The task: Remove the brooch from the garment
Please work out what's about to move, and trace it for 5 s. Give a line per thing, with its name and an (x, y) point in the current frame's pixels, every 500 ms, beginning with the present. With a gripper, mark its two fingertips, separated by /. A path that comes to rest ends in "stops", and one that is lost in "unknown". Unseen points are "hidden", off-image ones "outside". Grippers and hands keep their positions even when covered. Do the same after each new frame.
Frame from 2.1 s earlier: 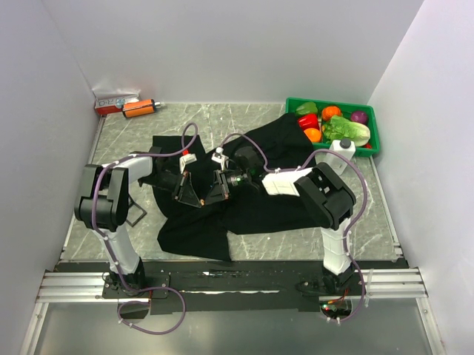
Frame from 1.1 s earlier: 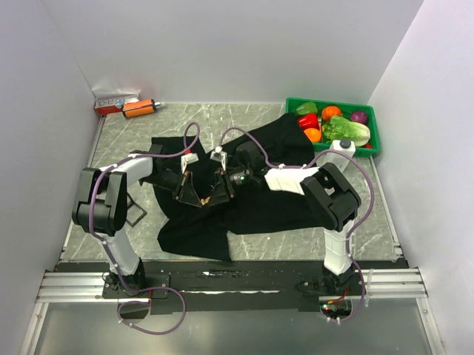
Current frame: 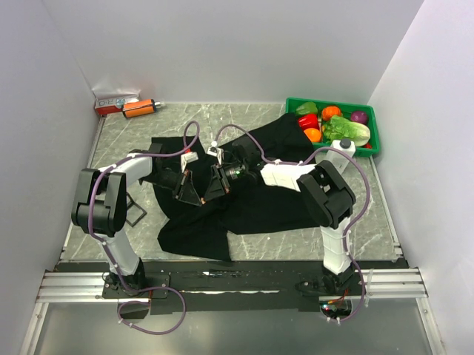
orange-gold brooch: (204, 200) (204, 200) (204, 200) (204, 199) (205, 198) (205, 196) (204, 193) (203, 192) (207, 178) (202, 161) (211, 123)
robot's left gripper: (202, 204)/(202, 204) (202, 204)/(202, 204) (202, 203)/(202, 203) (202, 202)/(202, 202) (202, 202)/(202, 202) (200, 199)/(200, 199) (200, 197)/(200, 197) (199, 196)/(199, 196) (191, 180)/(195, 184) (189, 173)/(194, 177) (189, 171)/(194, 175)
robot's right gripper: (203, 200)/(205, 199) (203, 201)/(204, 200) (202, 202)/(204, 200) (204, 201)/(206, 200) (210, 196)/(212, 196) (210, 189)/(212, 186) (208, 193)/(210, 190) (205, 191)/(205, 191) (210, 173)/(210, 173) (202, 160)/(202, 160) (211, 135)/(211, 135)

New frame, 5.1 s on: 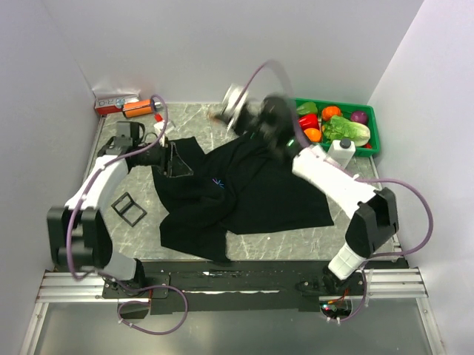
orange-gold brooch: (213, 116) (228, 144) (230, 145) (231, 149) (230, 149) (230, 151) (230, 159) (227, 170) stops
robot's left gripper: (187, 166)/(193, 171) (200, 141)/(206, 147) (213, 140)/(216, 143) (224, 148)/(224, 152) (225, 148)/(225, 151) (226, 150)/(226, 150) (224, 161)/(224, 161) (221, 171)/(221, 171) stops
robot's right gripper: (216, 115)/(216, 115) (232, 141)/(232, 141) (236, 140)/(236, 140) (236, 144)/(236, 144) (234, 145)/(234, 145) (234, 146)/(234, 146) (243, 145)/(246, 140) (241, 184)/(243, 180) (229, 182)/(230, 179) (227, 179)/(228, 176) (225, 178)/(226, 175)

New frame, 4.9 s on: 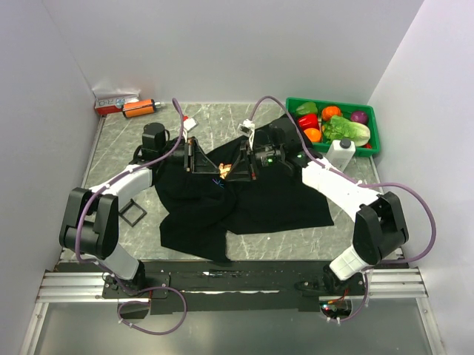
orange-gold brooch: (225, 171) (224, 174) (224, 175) (224, 175) (223, 175) (223, 175) (224, 174) (226, 174) (216, 176) (170, 180) hidden
robot's left gripper: (220, 171)/(220, 171) (220, 174)/(220, 174) (220, 176)/(220, 176) (220, 176)/(220, 176) (221, 176)/(221, 176) (221, 175)/(221, 175) (221, 174)/(221, 174) (222, 173)/(222, 173) (217, 174)/(217, 174) (155, 193)/(155, 193) (129, 199)/(129, 199)
robot's right gripper: (225, 179)/(226, 176) (226, 171)/(228, 164) (227, 177)/(234, 164) (225, 179)/(231, 169) (224, 178)/(229, 171) (224, 177)/(229, 172) (224, 176)/(230, 172) (225, 174)/(232, 172) (245, 165)/(252, 156) (252, 179)/(258, 168) (247, 181)/(253, 170)

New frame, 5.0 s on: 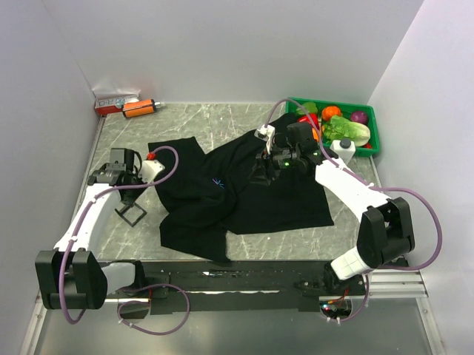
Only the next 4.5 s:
robot's left gripper: (129, 199)/(129, 199) (129, 202)/(129, 202) (127, 208)/(127, 208) (125, 207)/(125, 207) (124, 208)/(124, 208) (127, 209)/(130, 212) (131, 214)/(135, 217) (143, 206)/(148, 209) (165, 154)/(181, 163) (142, 83)/(166, 89)
robot's right gripper: (247, 181)/(253, 170) (247, 184)/(253, 173) (247, 184)/(254, 173) (247, 184)/(254, 173) (247, 184)/(254, 173) (247, 184)/(254, 173) (247, 183)/(254, 173) (247, 184)/(254, 173) (247, 148)/(262, 134) (279, 78)/(309, 73)

